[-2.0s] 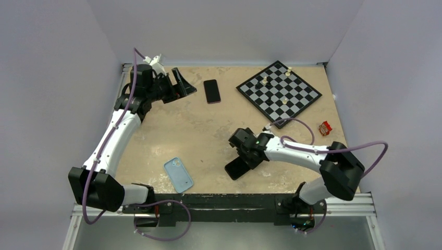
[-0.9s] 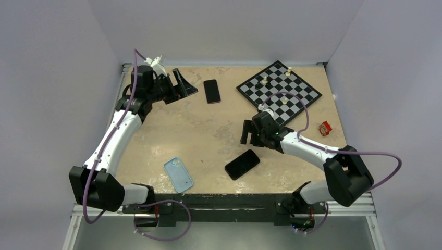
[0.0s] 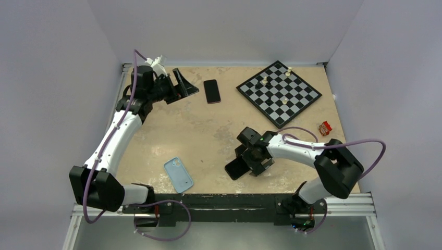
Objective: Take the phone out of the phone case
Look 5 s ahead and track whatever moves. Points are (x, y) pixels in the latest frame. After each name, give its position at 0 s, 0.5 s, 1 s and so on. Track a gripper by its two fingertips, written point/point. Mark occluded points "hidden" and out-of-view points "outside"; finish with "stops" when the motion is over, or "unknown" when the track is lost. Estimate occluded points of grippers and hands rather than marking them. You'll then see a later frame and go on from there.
black smartphone: (242, 164) (241, 164) (239, 163) (241, 160) (245, 152) (240, 143) (230, 147) (223, 159) stops
black phone case: (242, 164) (241, 164) (239, 163) (241, 160) (245, 152) (240, 143) (230, 147) (223, 159) stops
robot's left gripper: (185, 95)/(198, 89) (185, 95)/(198, 89) (185, 95)/(198, 89) (186, 95)/(198, 90) (190, 99)/(202, 94) (194, 116)/(205, 114) (201, 144)/(206, 130) (199, 141)/(206, 125) (173, 127)/(186, 118) (166, 130)/(181, 122) (167, 130)/(182, 122)
robot's right gripper: (238, 157)/(251, 173) (235, 159)/(247, 174) (230, 162)/(240, 174) (231, 159)/(242, 172) (235, 147)/(245, 159) (231, 140)/(243, 149) (227, 135)/(239, 141) (224, 138)/(237, 142) (207, 165)/(226, 159) (214, 167)/(232, 160) (217, 167)/(235, 160)

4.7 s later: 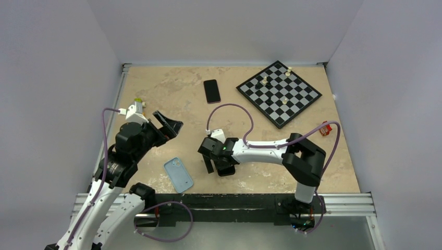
black smartphone: (223, 159) (224, 160) (223, 160) (225, 160) (229, 158) (231, 150) (225, 149) (219, 150) (199, 135) (200, 129) (198, 127)
black phone case: (223, 159) (224, 160) (223, 160) (225, 160) (229, 158) (231, 150) (225, 149) (219, 150) (199, 135) (200, 129) (198, 127)
robot's left gripper: (166, 130)/(182, 122) (167, 130)/(182, 123) (167, 130)/(182, 123) (168, 131)/(182, 124) (172, 134)/(187, 126) (200, 148)/(210, 141) (208, 148)/(218, 144) (215, 144)/(216, 143) (192, 128)/(193, 127) (193, 125)/(194, 124) (191, 123)/(191, 122)
robot's right gripper: (214, 167)/(233, 161) (220, 166)/(239, 159) (215, 170)/(233, 164) (217, 166)/(230, 162) (226, 165)/(240, 160) (227, 158)/(241, 153) (221, 159)/(234, 150) (214, 162)/(227, 152) (217, 160)/(232, 154) (219, 149)/(225, 151) (214, 137)/(216, 141)

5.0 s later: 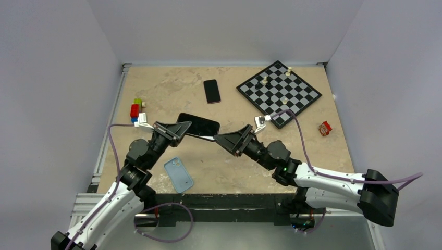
black smartphone: (198, 126) (202, 125) (200, 122) (217, 122) (217, 138) (214, 142) (211, 144) (209, 140) (209, 132) (216, 127) (222, 124)
black phone case: (198, 126) (202, 125) (200, 122) (217, 122) (217, 138) (214, 142) (211, 144) (209, 140) (209, 132) (216, 127) (222, 124)
robot's left gripper: (191, 123)/(191, 122) (194, 120)/(194, 119) (193, 118)/(193, 117) (179, 138)/(192, 131) (194, 137)/(207, 144) (205, 144)/(211, 150) (209, 151)/(211, 154) (212, 148)/(213, 149) (213, 140)/(214, 141) (207, 134)/(212, 139) (210, 141)/(211, 142)
robot's right gripper: (214, 136)/(216, 140) (213, 132)/(216, 136) (208, 123)/(208, 123) (218, 121)/(219, 121) (217, 135)/(218, 134) (219, 142)/(219, 140) (216, 139)/(216, 138) (212, 136)/(213, 131) (211, 124)/(210, 121) (218, 114)/(218, 114) (224, 115)/(224, 115)

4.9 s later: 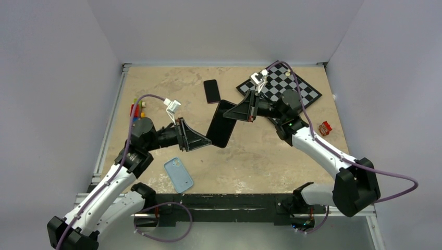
black smartphone: (222, 124) (224, 127) (224, 128) (226, 128) (227, 126) (225, 120) (221, 117) (217, 110) (228, 117) (232, 118) (232, 118)
black phone case: (222, 124) (224, 127) (224, 128) (226, 128) (227, 126) (225, 120) (221, 117) (217, 110) (228, 117) (232, 118) (232, 118)
robot's left gripper: (209, 139)/(211, 141) (213, 143)/(213, 144) (213, 146)/(212, 148) (216, 146)/(215, 149) (217, 144)/(217, 147) (216, 135)/(218, 140) (223, 133)/(223, 134) (212, 119)/(214, 119) (205, 131)/(212, 135) (211, 140)/(212, 142) (222, 144)/(222, 145)
robot's right gripper: (224, 114)/(224, 114) (225, 117)/(225, 117) (225, 119)/(224, 119) (226, 118)/(225, 118) (222, 114)/(221, 114) (217, 104)/(216, 104) (212, 100)/(211, 100) (212, 90)/(212, 91) (225, 98)/(224, 99) stops

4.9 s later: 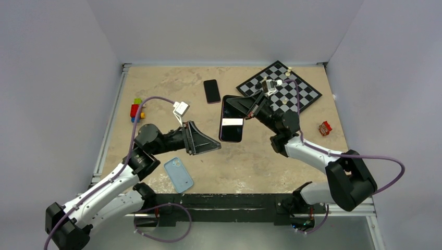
black smartphone: (232, 118) (232, 118) (232, 118) (221, 112) (213, 109) (213, 109) (212, 109) (212, 108) (211, 107) (205, 115) (199, 116)
black phone case: (232, 118) (232, 118) (232, 118) (221, 112) (213, 109) (213, 109) (212, 109) (212, 108) (211, 108) (221, 105) (239, 112)
robot's left gripper: (220, 144)/(220, 145) (225, 141)/(226, 142) (230, 134)/(231, 134) (224, 126)/(224, 126) (216, 124)/(216, 124) (217, 125)/(217, 124) (216, 124)/(216, 124) (216, 123)/(216, 123) (217, 122)/(217, 122) (214, 136)/(214, 135) (203, 128)/(204, 128)
robot's right gripper: (227, 99)/(226, 100) (227, 99)/(226, 100) (225, 100)/(224, 101) (222, 114)/(223, 114) (234, 122)/(235, 121) (226, 125)/(226, 124) (228, 129)/(228, 127) (224, 130)/(224, 129) (216, 122)/(216, 122) (216, 95)/(216, 95) (241, 126)/(242, 126)

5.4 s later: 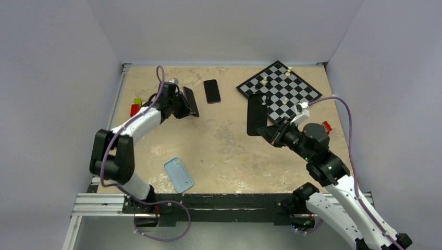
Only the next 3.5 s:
black smartphone: (191, 102) (195, 97) stops
black phone case: (257, 115) (259, 118) (260, 122) (231, 145) (203, 161) (195, 163) stops
robot's left gripper: (193, 112)/(195, 112) (199, 104)/(200, 103) (200, 101)/(203, 99) (179, 97)/(194, 90) (170, 89)/(188, 86) (170, 95)/(187, 92) stops
robot's right gripper: (258, 129)/(259, 129) (262, 135)/(263, 135) (262, 136)/(263, 136) (242, 155)/(243, 155) (207, 174)/(208, 174) (200, 172)/(201, 172) (194, 172)/(204, 172) (220, 149)/(236, 145)

